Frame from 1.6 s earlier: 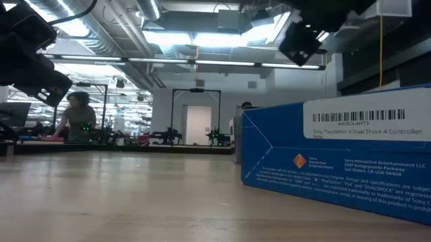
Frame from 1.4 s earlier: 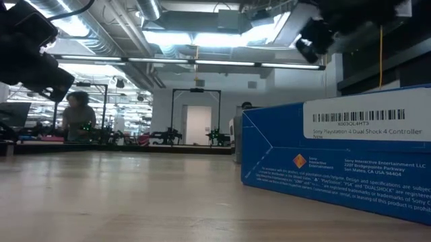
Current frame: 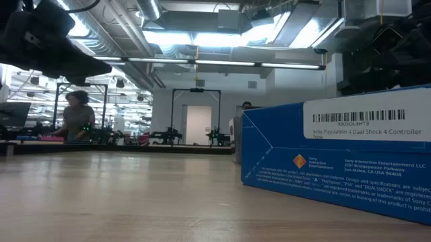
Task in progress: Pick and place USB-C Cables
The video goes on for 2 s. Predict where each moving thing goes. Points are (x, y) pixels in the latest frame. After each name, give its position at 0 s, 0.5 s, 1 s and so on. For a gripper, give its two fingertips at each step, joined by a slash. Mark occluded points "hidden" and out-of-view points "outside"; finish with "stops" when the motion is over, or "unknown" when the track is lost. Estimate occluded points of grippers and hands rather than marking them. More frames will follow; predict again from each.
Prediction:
robot's left gripper: (111, 69)/(111, 69) (104, 60)/(104, 60) (114, 61)/(114, 61) (111, 58)/(111, 58) (111, 58)/(111, 58)

